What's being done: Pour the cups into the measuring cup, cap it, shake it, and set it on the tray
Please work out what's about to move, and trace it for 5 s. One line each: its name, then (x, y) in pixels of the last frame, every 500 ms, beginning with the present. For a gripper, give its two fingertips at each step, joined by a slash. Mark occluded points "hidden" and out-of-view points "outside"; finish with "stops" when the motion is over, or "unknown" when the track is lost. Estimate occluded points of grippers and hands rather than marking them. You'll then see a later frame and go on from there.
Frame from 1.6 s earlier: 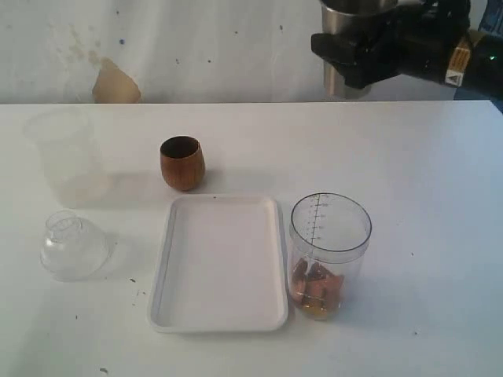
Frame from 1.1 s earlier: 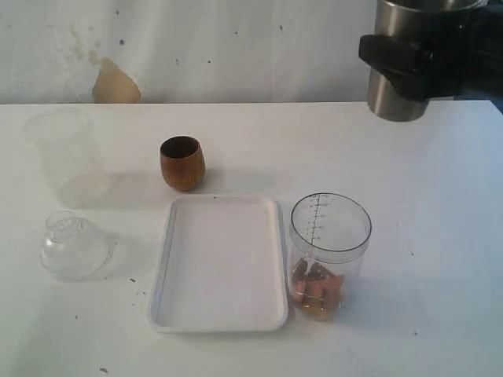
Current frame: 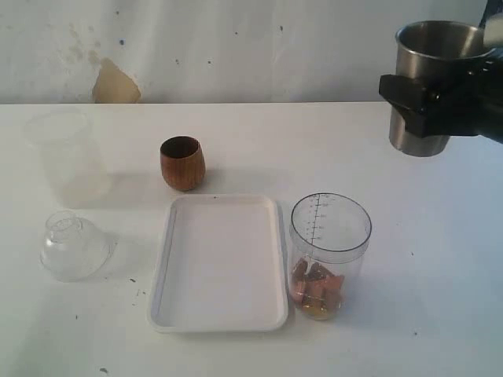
stainless steel cup: (430, 88) (406, 111) (382, 134) (381, 131) (380, 129) (379, 127) (377, 136) (376, 143) (375, 145) (374, 147) (373, 149)
robot's right gripper: (381, 82)/(431, 64) (355, 126)/(397, 98) (341, 152)/(375, 111) (341, 149)/(372, 101) (340, 148)/(371, 100) (334, 141)/(368, 93) (338, 153)/(369, 106) (338, 173)/(361, 118) (339, 175)/(359, 117) (340, 177)/(357, 118) (342, 178)/(355, 117)

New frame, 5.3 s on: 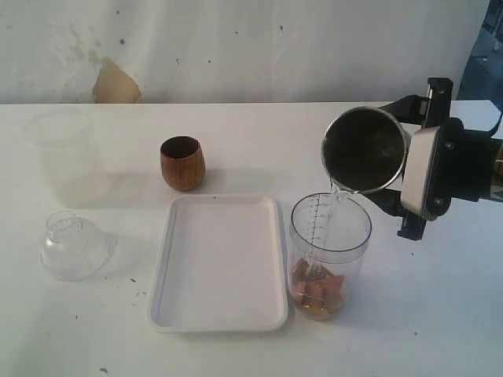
stainless steel cup: (373, 151) (373, 151) (373, 151) (373, 151) (373, 151) (372, 151) (371, 153) (368, 153) (369, 144) (377, 125) (400, 105)
robot's right gripper: (343, 178)/(354, 117) (343, 178)/(354, 117) (345, 175)/(354, 113) (345, 174)/(354, 113) (345, 174)/(354, 113) (345, 174)/(354, 113) (346, 173)/(352, 112) (341, 167)/(344, 106) (339, 165)/(343, 103) (330, 164)/(352, 103) (357, 103)/(401, 81)

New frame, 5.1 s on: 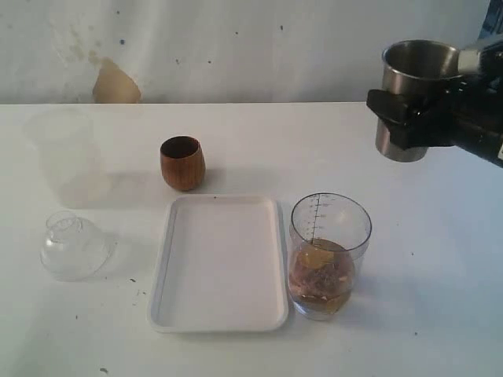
stainless steel cup: (413, 101) (405, 108) (382, 124) (349, 145) stops
robot's right gripper: (367, 97)/(412, 80) (375, 83)/(420, 74) (344, 123)/(381, 112) (320, 141)/(353, 131) (315, 148)/(348, 133) (304, 151)/(347, 128) (302, 144)/(346, 125) (309, 151)/(354, 134) (309, 156)/(353, 137) (327, 156)/(375, 140) (338, 153)/(391, 135)

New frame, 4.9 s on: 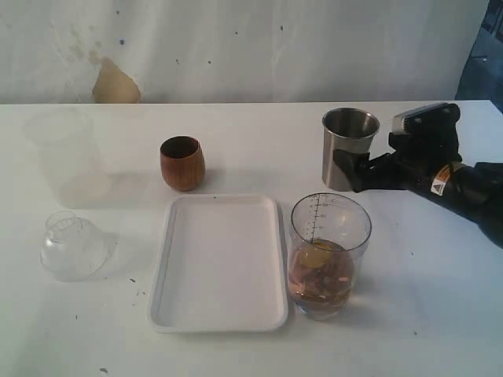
robot's right gripper: (335, 155)/(386, 138) (376, 108)/(447, 93) (423, 86)/(432, 83) outside outside outside outside outside stops

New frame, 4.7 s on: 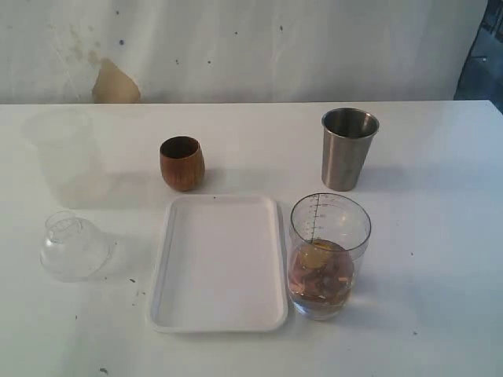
clear domed lid: (75, 246) (75, 246) (76, 245) (86, 240) (121, 205) (209, 156) (293, 185) (326, 206) (330, 208) stops
robot's left gripper: outside outside/(28, 207) (51, 214)/(98, 219) (62, 222)/(93, 226) (80, 181)/(108, 186) (182, 119)/(210, 129) (302, 158)/(334, 179) (308, 172)/(338, 195) (312, 170)/(341, 194) (313, 153)/(358, 190) (337, 137)/(355, 150)

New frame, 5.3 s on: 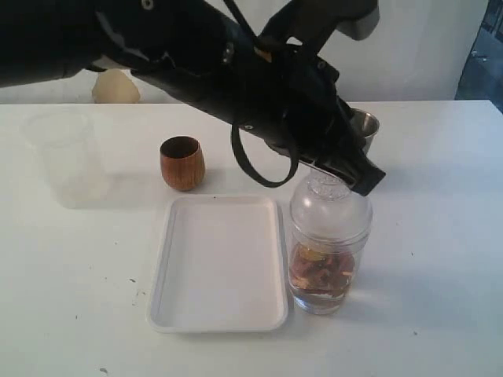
clear measuring cup: (327, 251) (329, 252) (331, 253) (331, 254) (331, 253) (332, 252) (332, 252) (333, 252) (340, 249) (349, 234) (316, 179)
clear domed lid: (331, 207) (333, 208) (334, 209) (335, 209) (335, 208) (336, 207) (337, 206) (338, 205) (347, 203) (364, 183) (328, 114)
robot's left gripper: (357, 146)/(357, 146) (359, 168)/(359, 168) (362, 175)/(363, 175) (355, 175)/(355, 176) (351, 155)/(351, 155) (310, 66)/(387, 134) (262, 176)/(338, 241) (287, 237)/(353, 293) (323, 213)/(390, 259) (354, 178)/(416, 221) (333, 139)/(397, 189)

